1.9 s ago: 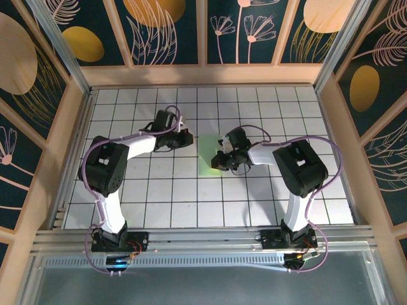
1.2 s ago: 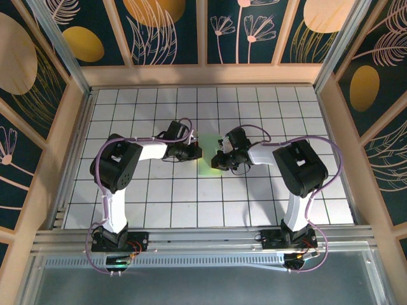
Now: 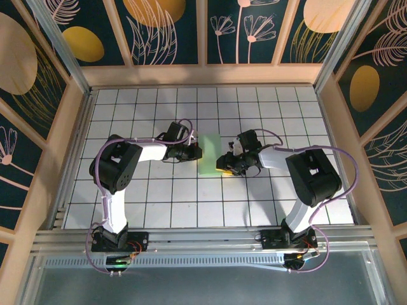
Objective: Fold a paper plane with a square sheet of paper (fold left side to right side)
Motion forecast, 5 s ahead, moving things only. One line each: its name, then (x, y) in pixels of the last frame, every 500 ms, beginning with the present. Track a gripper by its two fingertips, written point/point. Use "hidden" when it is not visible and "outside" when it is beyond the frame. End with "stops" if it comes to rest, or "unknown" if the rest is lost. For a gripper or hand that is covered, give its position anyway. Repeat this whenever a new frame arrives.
robot's left gripper: (201, 156)/(201, 156) (201, 156)/(201, 156) (202, 156)/(202, 156) (201, 156)/(203, 155) (200, 149)/(208, 151) (214, 162)/(224, 171) (213, 165)/(223, 175) (217, 167)/(219, 169) (218, 161)/(218, 161) stops
robot's right gripper: (216, 169)/(222, 172) (215, 161)/(220, 164) (217, 148)/(220, 150) (218, 149)/(219, 149) (219, 151)/(219, 151) (220, 151)/(220, 151) (219, 151)/(220, 151) (220, 151)/(221, 151) (229, 138)/(232, 140) (231, 162)/(231, 162) (224, 169)/(224, 169)

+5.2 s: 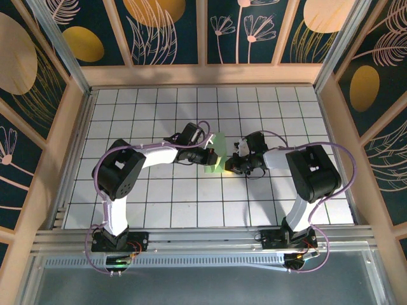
robot's left gripper: (217, 161)/(217, 161) (210, 158)/(210, 158) (206, 155)/(206, 155) stops

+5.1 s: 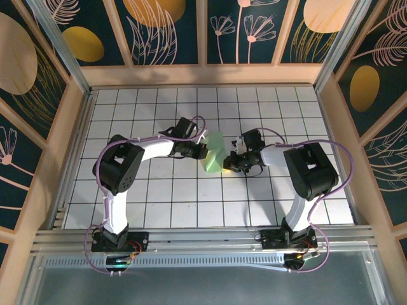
robot's right gripper: (223, 168)/(223, 168) (223, 168)/(223, 168) (223, 168)/(223, 168) (223, 168)/(223, 168) (223, 168)/(223, 168) (221, 159)/(222, 159) (212, 157)/(212, 157) (213, 158)/(213, 158) stops

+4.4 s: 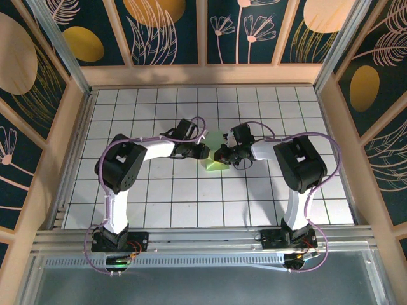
robot's left gripper: (204, 153)/(208, 154) (205, 152)/(206, 152) (212, 169)/(212, 169) (212, 169)/(212, 169) (212, 163)/(212, 163) (211, 166)/(212, 166) stops

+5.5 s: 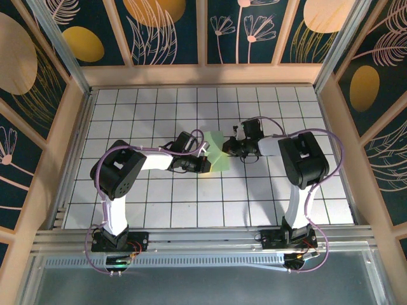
robot's right gripper: (223, 150)/(223, 150) (229, 143)/(229, 143) (217, 150)/(217, 150) (219, 154)/(219, 154) (219, 154)/(219, 154) (219, 154)/(219, 154) (219, 154)/(219, 154) (219, 154)/(219, 154) (219, 154)/(219, 154) (221, 150)/(221, 151) (215, 155)/(215, 155)

